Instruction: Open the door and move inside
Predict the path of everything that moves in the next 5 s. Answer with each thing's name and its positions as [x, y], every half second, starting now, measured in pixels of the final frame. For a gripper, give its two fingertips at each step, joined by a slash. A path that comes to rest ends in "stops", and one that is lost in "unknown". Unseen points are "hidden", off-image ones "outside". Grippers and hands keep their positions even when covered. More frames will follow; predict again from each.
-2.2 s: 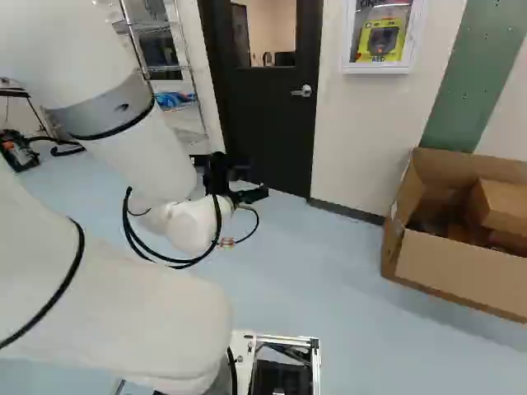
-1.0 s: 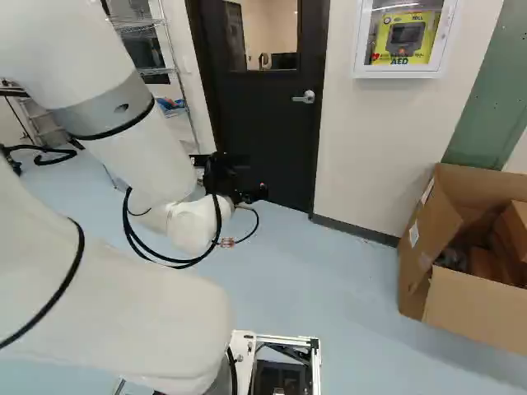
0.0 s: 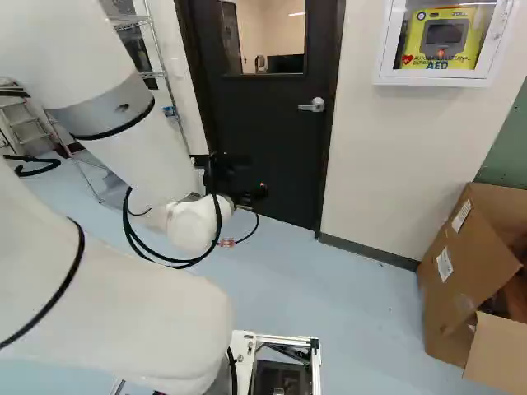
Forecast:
black door with window: [260, 104] [260, 107] [251, 111] [230, 115] [215, 119] stops
black robot gripper: [267, 188]/[268, 195] [267, 188]/[268, 195] [267, 188]/[268, 195] [267, 188]/[268, 195] [267, 188]/[268, 195] [267, 187]/[268, 194] [267, 181]/[268, 187] [267, 166]/[268, 173] [268, 152]/[268, 159] [268, 140]/[268, 146] [268, 126]/[269, 132]

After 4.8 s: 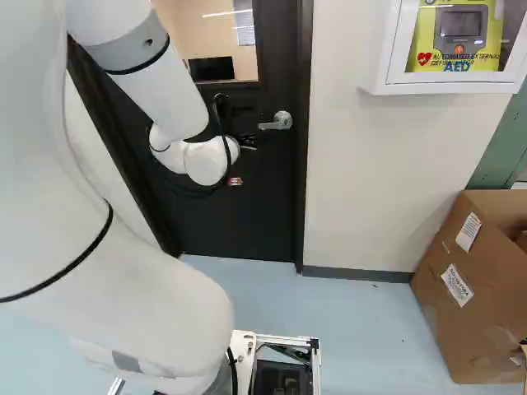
black robot gripper: [268, 132]/[268, 138] [268, 119]/[269, 125] [267, 112]/[268, 118] [267, 115]/[267, 121] [266, 123]/[267, 129] [266, 131]/[267, 137] [267, 139]/[268, 145] [267, 144]/[268, 149] [268, 144]/[269, 150] [269, 137]/[269, 143] [269, 129]/[270, 135]

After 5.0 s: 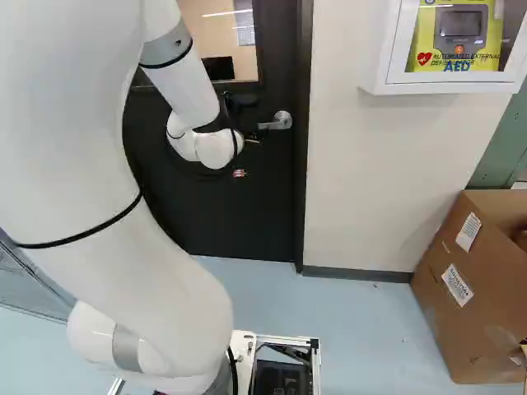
black robot gripper: [269, 129]/[270, 135] [269, 120]/[270, 125] [272, 116]/[273, 122] [275, 114]/[276, 120] [278, 115]/[279, 121] [277, 121]/[278, 127] [277, 130]/[278, 136] stops

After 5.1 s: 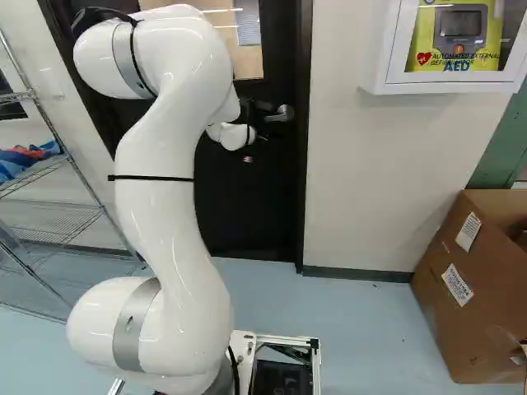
black robot gripper: [276, 129]/[277, 134] [273, 128]/[274, 132] [271, 128]/[272, 133] [268, 128]/[269, 133] [262, 126]/[263, 131] [256, 124]/[256, 129] [250, 123]/[251, 128] [249, 123]/[250, 128] [249, 123]/[249, 128] [249, 125]/[250, 130] [250, 128]/[251, 133]

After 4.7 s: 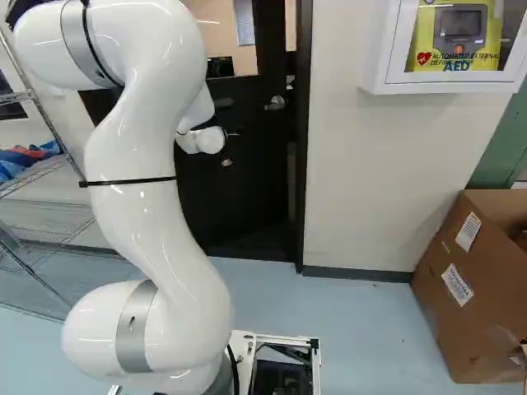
black door with window: [212, 112] [212, 112] [212, 112] [212, 112] [212, 112] [212, 112] [212, 112] [212, 112] [213, 112] [215, 113] [225, 115]
black robot gripper: [249, 126]/[250, 131] [251, 129]/[252, 134] [254, 133]/[254, 138] [258, 138]/[259, 144] [263, 144]/[264, 150] [268, 150]/[269, 156] [273, 154]/[274, 161] stops

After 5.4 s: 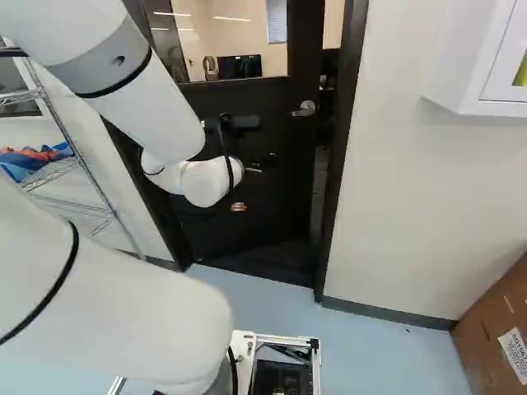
black door with window: [232, 117] [231, 120] [230, 124] [228, 128] [228, 130] [228, 130] [228, 130] [228, 130] [226, 129] [222, 127] [218, 126]
black robot gripper: [275, 156]/[276, 162] [275, 156]/[276, 162] [275, 156]/[276, 162] [275, 156]/[276, 162] [275, 156]/[276, 162] [275, 155]/[276, 161] [273, 153]/[274, 159] [270, 150]/[271, 156] [266, 147]/[267, 153] [261, 144]/[261, 150] [255, 142]/[256, 147]

